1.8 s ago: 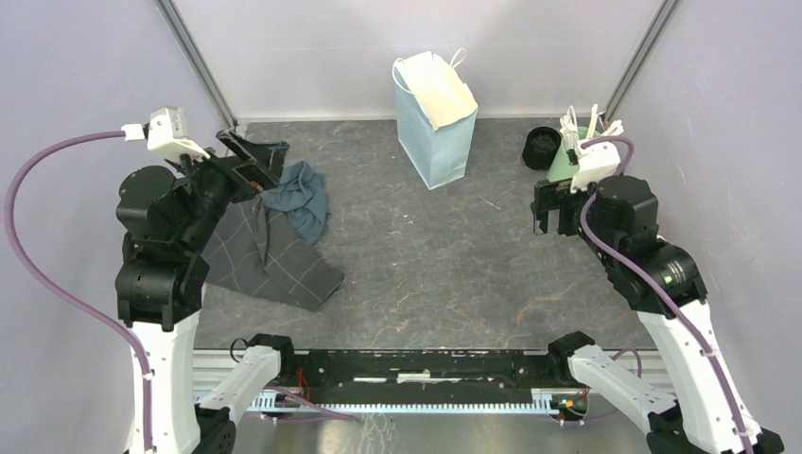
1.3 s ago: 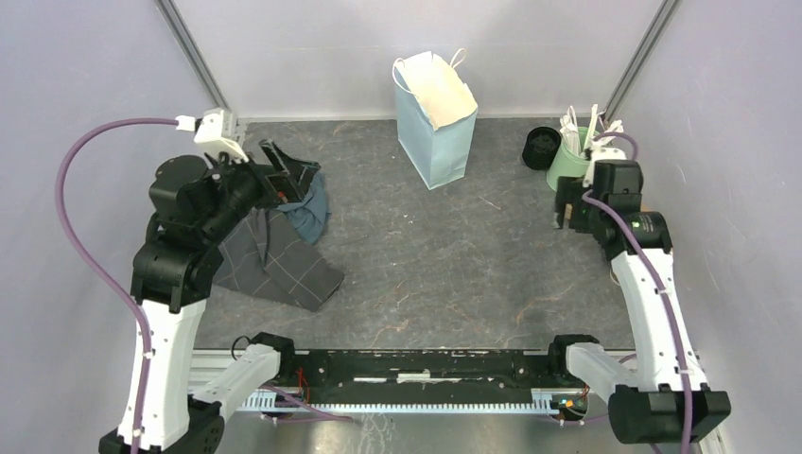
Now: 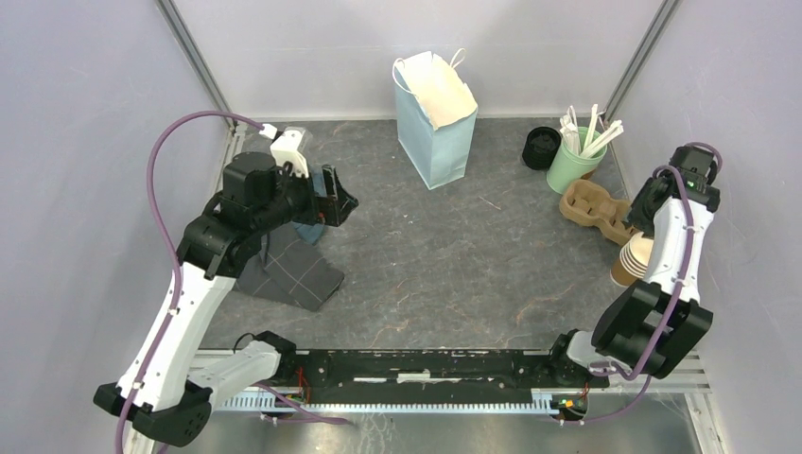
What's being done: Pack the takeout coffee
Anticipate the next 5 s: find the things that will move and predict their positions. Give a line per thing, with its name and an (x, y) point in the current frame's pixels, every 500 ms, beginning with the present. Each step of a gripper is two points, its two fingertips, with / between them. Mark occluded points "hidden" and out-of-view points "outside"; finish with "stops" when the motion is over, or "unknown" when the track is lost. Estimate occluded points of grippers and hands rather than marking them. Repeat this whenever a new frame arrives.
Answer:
brown paper cup: (637, 256) (637, 256) (635, 257) (633, 258) (624, 255) (610, 233) (604, 232) (604, 224) (575, 193) (480, 255) (459, 272)
stack of brown paper cups: (632, 261) (632, 261) (631, 262) (629, 263) (621, 260) (605, 237) (596, 241) stops
robot's left gripper: (321, 195)/(356, 200) (323, 195)/(358, 200) (322, 194)/(357, 198) (322, 193)/(358, 198) (327, 194)/(362, 200) (327, 191)/(362, 199) (326, 190)/(362, 198) (327, 188)/(363, 198) (325, 176)/(363, 186) (314, 179)/(353, 179) (304, 194)/(340, 186)
robot's right gripper: (629, 227)/(643, 234) (631, 235)/(638, 239) (633, 238)/(633, 238) (633, 239)/(633, 239) (618, 236)/(618, 236) (605, 217)/(605, 217) (594, 220)/(594, 220) (597, 214)/(597, 214) (585, 176)/(585, 176) (446, 264)/(446, 264) (447, 282)/(449, 281)

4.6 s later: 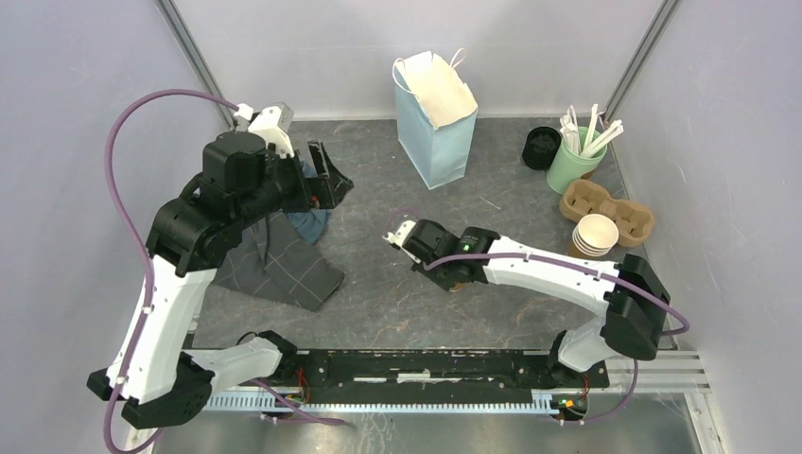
robot's left gripper: (312, 184)/(350, 182) (307, 194)/(342, 186) (326, 208)/(360, 198) (341, 208)/(377, 205) (335, 200)/(372, 202) stops
robot's right gripper: (445, 275)/(445, 275) (442, 279)/(447, 273) (481, 236)/(499, 228) (511, 145)/(524, 143) (514, 131)/(533, 132) (519, 135)/(534, 137) (526, 134)/(534, 136) stops

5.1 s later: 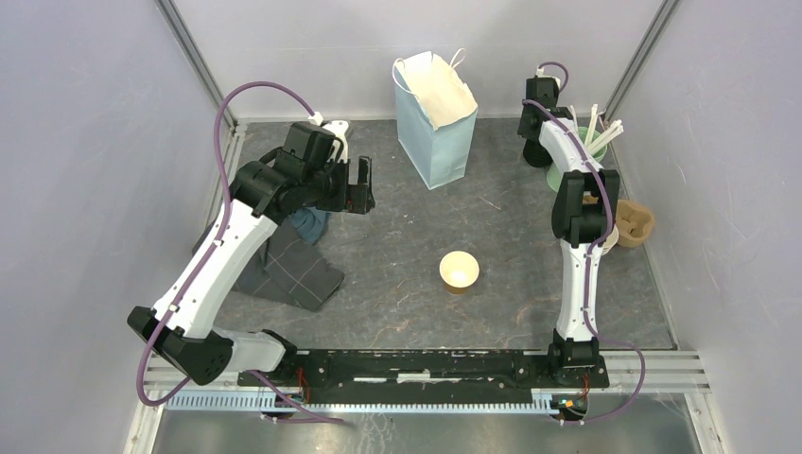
black cup lid: (543, 142) (543, 132) (541, 114) (497, 179) (468, 200) (463, 191) stops
robot's left gripper: (335, 199)/(372, 203) (335, 199)/(373, 203) (337, 197)/(374, 201) (350, 189)/(385, 189) (401, 205)/(417, 186) (441, 202)/(453, 183) (449, 197)/(460, 178) (452, 198)/(462, 178) (456, 196)/(467, 178) stops
robot's right gripper: (532, 134)/(533, 134) (530, 134)/(530, 134) (524, 122)/(524, 122) (496, 173)/(496, 173) (470, 195)/(470, 195) (471, 186)/(471, 186) stops

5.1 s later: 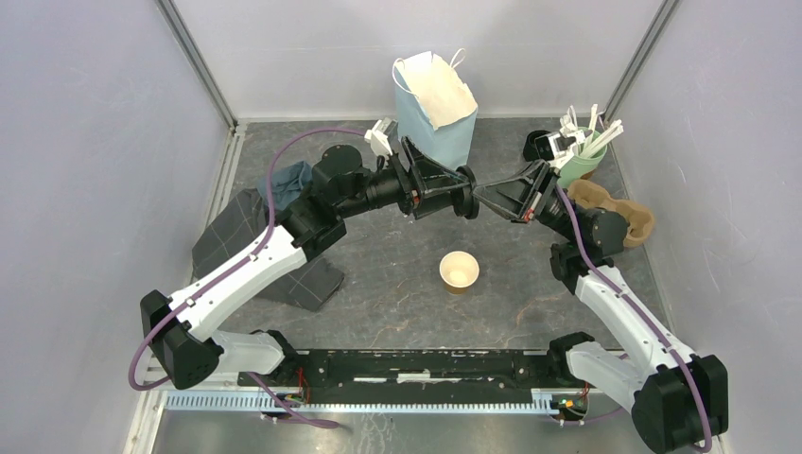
black cup lid: (466, 192) (454, 196) (440, 231) (451, 257) (458, 262) stops
robot's left gripper: (458, 197)/(468, 180) (441, 198)/(458, 183) (425, 228)/(455, 228) (441, 250)/(469, 260) (446, 251)/(474, 262) (442, 253)/(469, 266) (446, 253)/(473, 266) (447, 256)/(473, 270) (447, 257)/(473, 271) (447, 251)/(480, 268) (400, 256)/(433, 260)
robot's right gripper: (472, 189)/(472, 189) (467, 184)/(469, 185) (527, 216)/(567, 206) (549, 207)/(594, 198) (548, 201)/(594, 191) (545, 204)/(590, 193) (545, 203)/(589, 192) (545, 203)/(589, 193) (545, 204)/(590, 194) (544, 204)/(589, 193) (527, 211)/(566, 206)

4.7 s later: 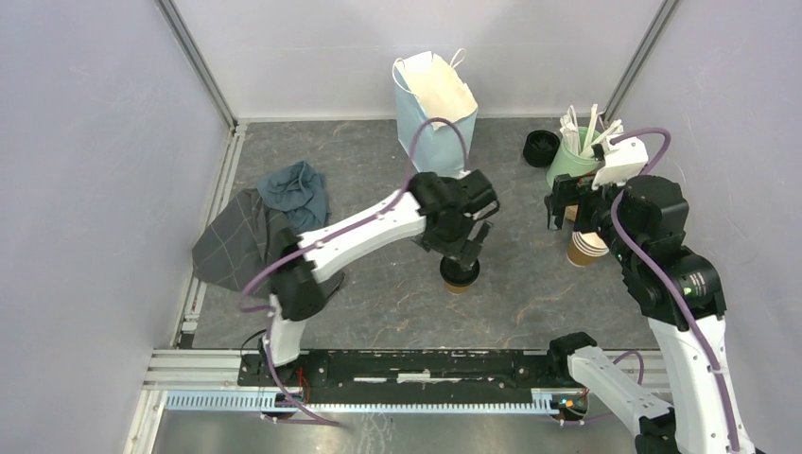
robot's left gripper: (431, 250)/(464, 266) (412, 269)/(441, 265) (431, 267)/(452, 261) (436, 270)/(452, 266) (438, 272)/(452, 269) (438, 272)/(452, 269) (439, 271)/(452, 269) (440, 272)/(453, 270) (430, 273)/(450, 268) (415, 255)/(432, 249) (420, 268)/(435, 263)
robot's right gripper: (547, 195)/(593, 188) (498, 250)/(521, 249) (486, 264)/(493, 265) (481, 265)/(486, 266) (483, 281)/(486, 282) (481, 258)/(488, 259) (479, 266)/(483, 267) (476, 268)/(477, 268) stops

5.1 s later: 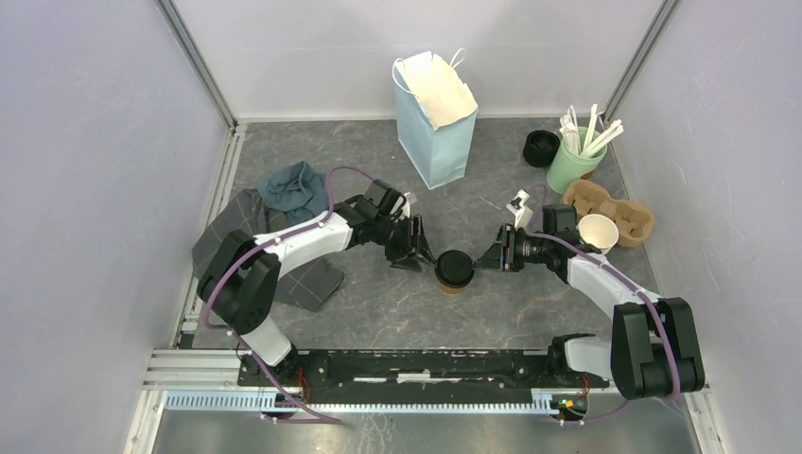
brown paper cup: (455, 272) (452, 272) (452, 272) (456, 279) (461, 287) (465, 306) (470, 335) (474, 358) (479, 338) (477, 313) (473, 297)
black cup lid: (455, 267) (452, 268) (452, 268) (462, 275) (472, 282) (481, 303) (490, 336) (497, 362) (499, 339) (495, 311) (490, 295)
robot's left gripper: (421, 269)/(436, 264) (424, 272)/(435, 268) (426, 275)/(434, 272) (410, 283)/(427, 279) (409, 275)/(434, 268) (425, 270)/(448, 264) (436, 311)/(464, 316) (436, 347)/(463, 355) (444, 351)/(466, 356) (449, 327)/(468, 329) (445, 305)/(465, 303)
robot's right gripper: (472, 265)/(476, 266) (470, 266)/(474, 266) (470, 267)/(473, 267) (469, 258)/(474, 258) (469, 260)/(480, 259) (468, 269)/(481, 269) (491, 287)/(519, 285) (485, 341)/(508, 339) (489, 340)/(512, 336) (483, 319)/(500, 317) (477, 296)/(491, 295)

